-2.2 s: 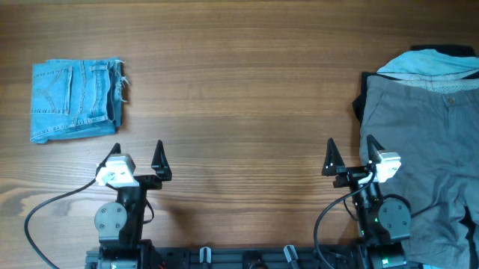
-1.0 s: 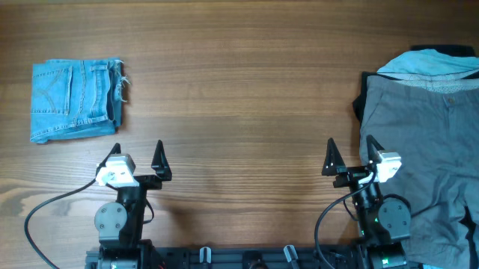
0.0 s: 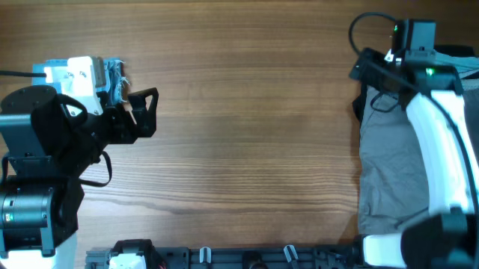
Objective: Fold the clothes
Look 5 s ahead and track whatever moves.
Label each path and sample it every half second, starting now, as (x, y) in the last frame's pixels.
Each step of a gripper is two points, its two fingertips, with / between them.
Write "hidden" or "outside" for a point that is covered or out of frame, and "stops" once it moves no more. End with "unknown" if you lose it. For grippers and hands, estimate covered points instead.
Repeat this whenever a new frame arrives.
grey shorts: (433, 169) (433, 169) (425, 156) (394, 137) (346, 138) (339, 138) (288, 139) (254, 139) (218, 131) (193, 126) (198, 124)
robot's left gripper: (109, 94)/(155, 92) (121, 95)/(163, 90) (126, 95)/(166, 90) (77, 102)/(125, 94) (183, 82)/(213, 86) (214, 111)/(233, 116) (152, 131)/(152, 131) (211, 90)/(211, 90) (142, 98)/(143, 98) (143, 80)/(153, 74) (156, 87)/(168, 81)
robot's right gripper: (359, 66)/(390, 81) (369, 99)/(383, 103) (379, 103)/(379, 103) (239, 68)/(251, 61) (365, 13)/(404, 26) (356, 30)/(393, 44) (356, 29)/(393, 44) (356, 31)/(393, 46) (342, 54)/(377, 68) (285, 77)/(291, 77) (318, 49)/(319, 49)

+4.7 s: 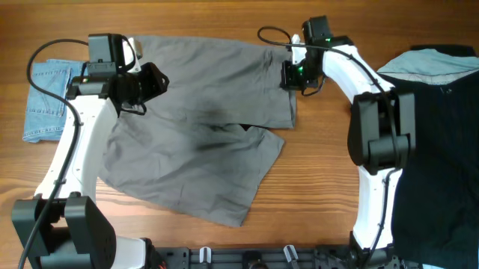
grey shorts: (193, 126) (201, 124) (212, 120) (228, 115) stops
robot's left gripper: (156, 86)/(167, 80) (154, 88)/(169, 81) (130, 91)/(151, 82) (127, 91)/(153, 81) (124, 131)/(141, 122) (144, 182)/(156, 168) (126, 191)/(139, 171) (132, 180)/(132, 180) (120, 152)/(120, 152) (126, 151)/(126, 150) (125, 149)/(126, 149)
robot's right gripper: (282, 85)/(282, 85) (316, 43)/(324, 47) (283, 137)/(302, 139) (314, 130)/(315, 130) (323, 95)/(338, 101) (319, 93)/(340, 103) (325, 86)/(349, 97) (331, 91)/(355, 104) (309, 178)/(324, 192) (289, 207)/(303, 215) (293, 206)/(300, 212)

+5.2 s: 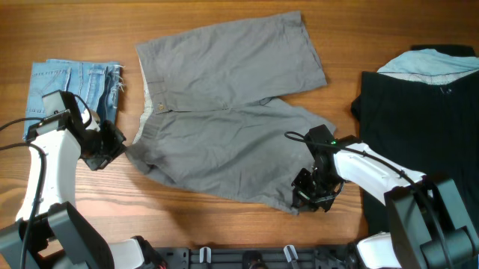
grey shorts: (231, 114) (231, 113) (231, 113) (228, 103) (234, 66) (232, 71) (232, 72) (230, 79) (237, 102) stops
robot's left gripper: (125, 148)/(125, 148) (128, 147)/(128, 147) (128, 146)/(128, 146) (129, 148)/(129, 148) (104, 103)/(104, 103) (120, 74)/(122, 73) (129, 118)/(153, 98) (151, 115)/(151, 115) (111, 84)/(127, 72) (131, 82)/(144, 74) (140, 86)/(140, 86)
robot's right gripper: (293, 205)/(298, 210) (303, 176)/(319, 189) (292, 202)/(306, 214) (297, 167)/(298, 168) (329, 39)/(329, 39) (305, 13)/(309, 17) (322, 60)/(342, 77) (315, 104)/(316, 105) (331, 52)/(359, 62) (316, 50)/(341, 61) (314, 58)/(337, 68)

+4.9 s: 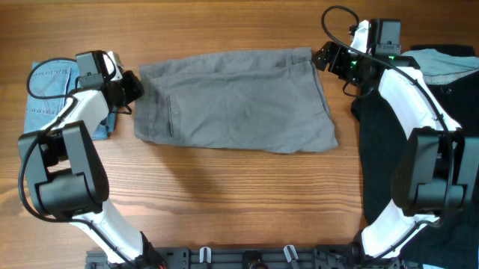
robot's left gripper: (139, 87)/(142, 85) (141, 89)/(141, 89) (141, 89)/(141, 89) (141, 89)/(141, 89) (141, 89)/(141, 89) (141, 89)/(141, 89) (134, 68)/(134, 68) (121, 83)/(146, 65) (122, 87)/(144, 72) (141, 93)/(142, 92) (159, 124)/(160, 123)
robot's right gripper: (313, 58)/(337, 69) (302, 70)/(318, 73) (296, 62)/(311, 64) (295, 69)/(311, 71) (299, 66)/(314, 68) (301, 65)/(307, 66) (315, 38)/(315, 38) (310, 43)/(335, 49) (315, 67)/(333, 71) (302, 75)/(305, 77) (313, 125)/(313, 126)

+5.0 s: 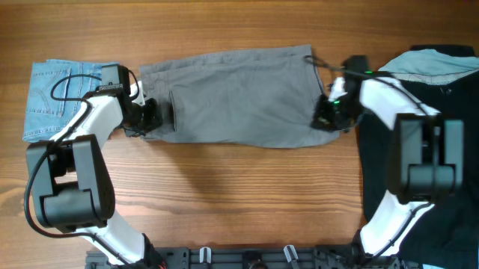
grey shorts: (237, 99) (237, 99) (237, 100) (260, 104) (266, 105) (246, 103) (225, 101) (213, 100) (215, 100) (218, 98) (219, 102)
robot's left gripper: (159, 124)/(160, 123) (139, 119)/(163, 105) (123, 109)/(152, 94) (153, 104)/(179, 92) (187, 111)/(188, 111) (139, 63)/(140, 62) (224, 77)/(242, 73) (161, 64)/(195, 52) (191, 107)/(191, 107) (190, 123)/(190, 123) (157, 90)/(174, 82)
robot's right gripper: (313, 125)/(313, 126) (324, 90)/(327, 92) (311, 132)/(313, 133) (337, 131)/(339, 132) (338, 131)/(338, 131) (342, 101)/(344, 101) (340, 100)/(344, 101) (311, 85)/(325, 89) (263, 57)/(264, 57) (249, 94)/(250, 94) (268, 118)/(269, 119)

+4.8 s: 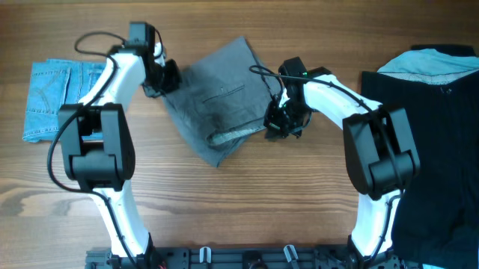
grey shorts: (219, 102) (220, 102) (216, 100) (188, 90) (140, 58) (106, 75) (71, 92) (72, 94) stops
robot's left gripper: (177, 86)/(177, 85) (155, 114)/(184, 100) (188, 115)/(208, 104) (206, 125)/(206, 125) (136, 48)/(137, 47) (63, 64)/(63, 63) (55, 124)/(64, 88) (63, 90)/(63, 90) (80, 113)/(90, 102) (50, 101)/(93, 84) (52, 126)/(100, 109)
robot's right gripper: (267, 138)/(267, 138) (262, 85)/(264, 85) (260, 108)/(262, 108) (265, 123)/(266, 123) (271, 102)/(273, 102) (274, 112)/(276, 112) (272, 111)/(278, 112) (271, 111)/(279, 112) (276, 106)/(282, 107) (316, 75)/(342, 68) (323, 116)/(367, 101)

